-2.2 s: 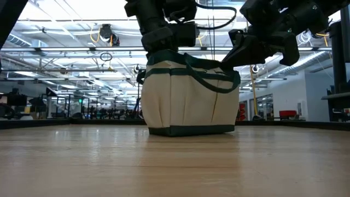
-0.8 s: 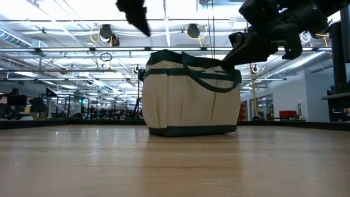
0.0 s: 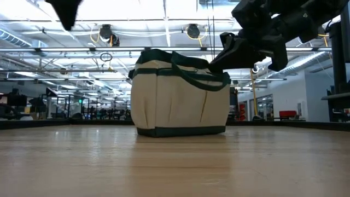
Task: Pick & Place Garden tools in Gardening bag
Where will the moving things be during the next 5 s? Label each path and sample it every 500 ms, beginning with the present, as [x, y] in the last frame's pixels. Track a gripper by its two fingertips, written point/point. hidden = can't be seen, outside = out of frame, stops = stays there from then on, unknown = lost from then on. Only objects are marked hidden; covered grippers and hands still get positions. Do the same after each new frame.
red and black gardening glove: hidden hidden hidden hidden hidden hidden [2, 112] [30, 98] [51, 93] [73, 84] [88, 64]
robot's left gripper: [66, 32]/[68, 28] outside outside outside outside outside outside [37, 77]/[37, 77] [65, 72]/[66, 72] [85, 63]/[85, 64] [90, 53]/[90, 53]
robot's right gripper: [211, 66]/[210, 66] [207, 63]/[206, 63] [204, 61]/[203, 61] [204, 62]/[203, 61] [204, 62]/[203, 61] [203, 61]/[203, 61] [203, 61]/[203, 61] [203, 61]/[203, 61] [204, 63]/[202, 60] [210, 61]/[206, 59] [212, 47]/[207, 47]

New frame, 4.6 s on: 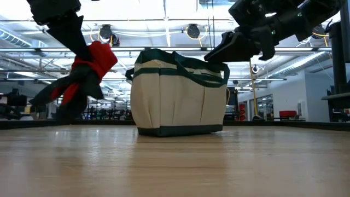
red and black gardening glove: [78, 82] [91, 60] [105, 39] [118, 22] [128, 26] [133, 26] [138, 25] [151, 26] [167, 27] [167, 30] [173, 32]
robot's left gripper: [88, 61]/[88, 62] [93, 47]/[93, 48] [102, 20]/[102, 21] outside [125, 9]/[126, 10] [148, 15]/[149, 16] outside outside [163, 15]/[163, 15] [163, 14]/[163, 14] [162, 18]/[162, 16]
robot's right gripper: [209, 59]/[206, 58] [210, 39]/[206, 39] [200, 4]/[198, 11] outside/[188, 6] [174, 4]/[175, 10] [170, 10]/[172, 18] [170, 10]/[172, 19] [170, 10]/[172, 19] [171, 22]/[173, 31] [171, 20]/[171, 21] [176, 25]/[176, 25]

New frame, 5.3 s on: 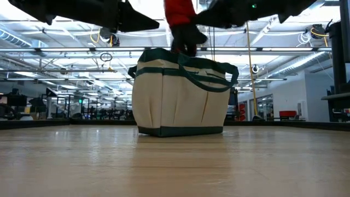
red and black gardening glove: [183, 26] [189, 37] [182, 47] [181, 51] [180, 55] [179, 58] [179, 62] [176, 64] [173, 66] [172, 67] [173, 70]
robot's left gripper: [158, 24]/[159, 23] [149, 45]/[147, 44] [149, 36]/[144, 34] [149, 40]/[145, 38] [150, 38]/[146, 38] [157, 52]/[150, 53] [157, 59]/[157, 59] [158, 61]/[157, 62] [153, 74]/[153, 74] [154, 74]/[153, 74] [157, 69]/[156, 69]
robot's right gripper: [187, 19]/[187, 19] [194, 34]/[194, 33] [185, 46]/[185, 46] [183, 57]/[183, 56] [184, 57]/[183, 56] [184, 59]/[183, 58] [186, 67]/[185, 66] [177, 78]/[176, 75] [192, 73]/[187, 67] [178, 22]/[176, 22] [161, 44]/[161, 44]

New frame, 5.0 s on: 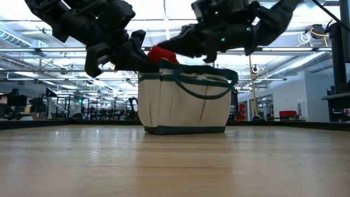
beige and green gardening bag: [185, 99] [189, 99] [190, 99] [191, 99] [192, 98] [192, 98] [193, 98] [196, 99] [197, 99] [199, 100] [204, 99]
red and black gardening glove: [173, 70] [178, 77] hidden hidden hidden [180, 78] [180, 77] hidden hidden hidden hidden
robot's left gripper: [157, 69]/[156, 69] [157, 70]/[156, 70] [155, 62]/[154, 62] [157, 61]/[157, 62] [157, 63]/[157, 63] [156, 65]/[156, 65] [158, 61]/[158, 61] [157, 65]/[157, 65] [163, 51]/[163, 51] [162, 54]/[162, 54] [159, 62]/[159, 62]
robot's right gripper: [161, 44]/[161, 44] [166, 72]/[165, 72] [175, 88]/[175, 88] [174, 85]/[174, 85] [168, 74]/[167, 74] [175, 56]/[173, 56] [167, 56]/[166, 54] [175, 84]/[173, 83] [179, 89]/[178, 88] [177, 86]/[174, 85] [178, 68]/[175, 67]

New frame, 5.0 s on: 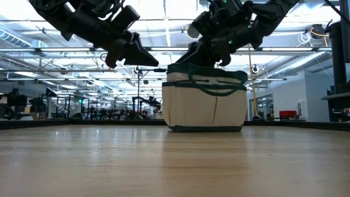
robot's left gripper: [159, 62]/[159, 62] [157, 65]/[157, 66] [157, 67]/[156, 67] [157, 66]/[156, 67] [161, 53]/[157, 52] [153, 38]/[153, 38] [130, 6]/[130, 4] [108, 7]/[108, 7] [90, 11]/[90, 11] [79, 9]/[79, 9] [80, 20]/[80, 20]
robot's right gripper: [178, 68]/[175, 67] [179, 66]/[176, 65] [179, 65]/[176, 64] [178, 61]/[175, 60] [181, 44]/[178, 45] [196, 19]/[193, 23] [204, 11]/[201, 17] [212, 13]/[211, 13] [225, 13]/[225, 13] [250, 11]/[250, 11] [255, 28]/[255, 28]

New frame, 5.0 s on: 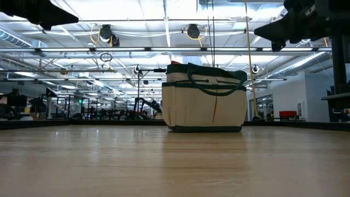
robot's left gripper: [80, 20]/[80, 20] [78, 26]/[78, 25] [80, 31]/[80, 31] [81, 37]/[81, 37] [78, 39]/[77, 39] [77, 40]/[77, 40] [78, 38]/[77, 37] stops
robot's right gripper: [255, 28]/[255, 28] [262, 32]/[262, 32] [263, 34]/[263, 34] [263, 36]/[263, 36] [263, 41]/[263, 41] [264, 54]/[264, 55] [264, 59]/[264, 59] stops

